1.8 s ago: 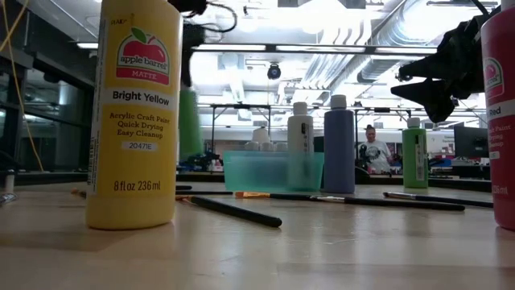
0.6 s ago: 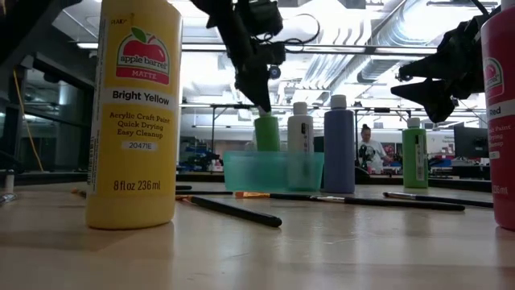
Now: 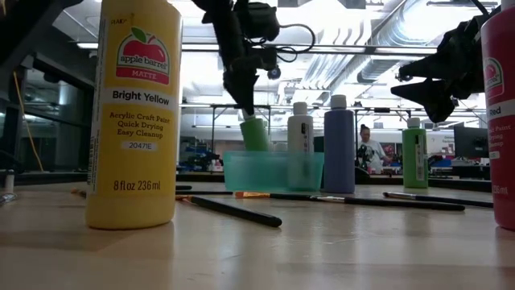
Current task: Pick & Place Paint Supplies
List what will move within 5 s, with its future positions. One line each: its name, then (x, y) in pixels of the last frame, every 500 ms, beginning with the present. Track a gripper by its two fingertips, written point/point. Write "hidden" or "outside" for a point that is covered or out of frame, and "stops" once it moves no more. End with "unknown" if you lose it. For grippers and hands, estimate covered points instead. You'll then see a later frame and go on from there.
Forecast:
green paint bottle: (257, 147) (247, 144) (245, 147) (244, 149) stops
robot's left gripper: (248, 108)/(250, 107) (246, 104)/(248, 103) (241, 108)/(243, 108) (243, 111)/(246, 111) (245, 110)/(248, 111) (247, 101)/(250, 102) (235, 73)/(241, 75) (189, 34)/(187, 29) (112, 25)/(91, 2) outside outside

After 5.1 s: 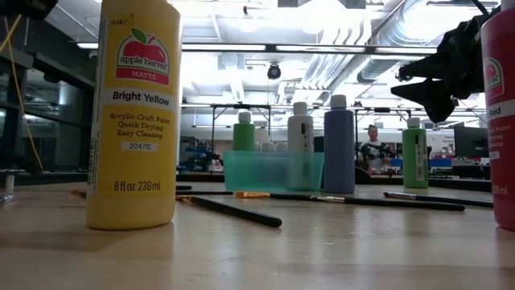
pale yellow paint bottle: hidden hidden hidden hidden hidden (84, 81) (204, 93) (242, 118) (242, 134) (242, 145) (242, 148)
robot's left gripper: outside outside outside outside outside (108, 19)/(93, 9) (208, 50)/(207, 45) (244, 76)/(246, 74) (246, 100)/(249, 98) (244, 105)/(246, 103) (245, 108)/(248, 106)

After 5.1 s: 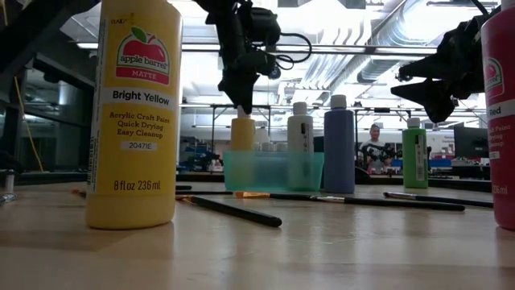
bright yellow paint bottle: (135, 106) (135, 106) (135, 106) (135, 106) (135, 106) (135, 106) (135, 106) (135, 106) (141, 100) (156, 84) (170, 68)
robot's left gripper: (245, 109)/(248, 107) (246, 110)/(250, 108) (244, 97)/(250, 95) (233, 64)/(237, 59) (200, 24)/(190, 11) outside outside outside outside outside outside

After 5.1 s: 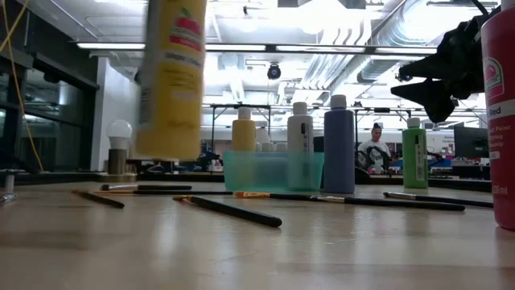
bright yellow paint bottle: (173, 64) (249, 72) (248, 104) (246, 118) (244, 132) (242, 147) stops
robot's left gripper: outside (249, 19)/(248, 13) (250, 61)/(253, 57) (253, 86)/(257, 83) (246, 99)/(250, 97) (245, 103)/(250, 100) (244, 94)/(251, 90) (239, 48)/(244, 41) (188, 16)/(187, 2) (143, 21)/(138, 5) (129, 35)/(123, 19)

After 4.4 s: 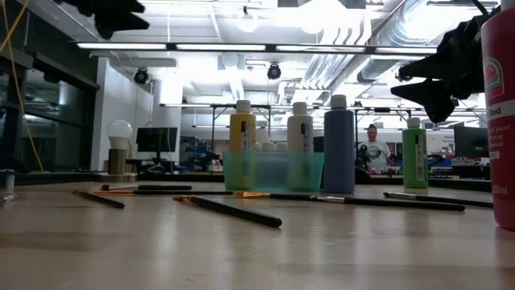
robot's left gripper: (149, 18)/(145, 3) (128, 35)/(121, 18) (140, 60)/(135, 47) (141, 81)/(137, 70) stops
robot's right gripper: (399, 75)/(392, 92) (399, 75)/(392, 92) (399, 75)/(392, 92) (399, 75)/(392, 92) (399, 75)/(392, 92) (399, 75)/(392, 92) (397, 75)/(392, 92) (394, 55)/(393, 78) (381, 57)/(394, 71) (392, 83)/(412, 87) (398, 108)/(418, 108)

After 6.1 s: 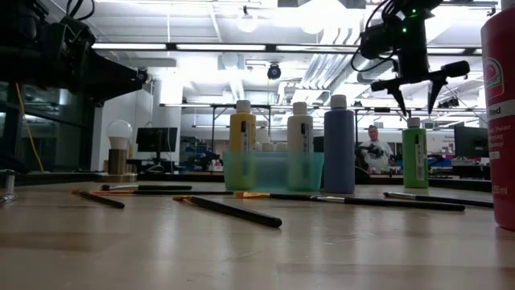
green paint bottle: (414, 154) (414, 154) (415, 154) (416, 154) (408, 144) (364, 105) (323, 93) (282, 88) (276, 110) (270, 132) (265, 149)
robot's right gripper: (409, 116)/(431, 113) (406, 124)/(427, 120) (411, 127)/(426, 124) (411, 126)/(422, 124) (403, 116)/(413, 115) (371, 77)/(379, 79) (325, 42)/(329, 47) (289, 57)/(293, 60) (273, 85)/(278, 88) (270, 113)/(276, 115) (266, 116)/(272, 118)

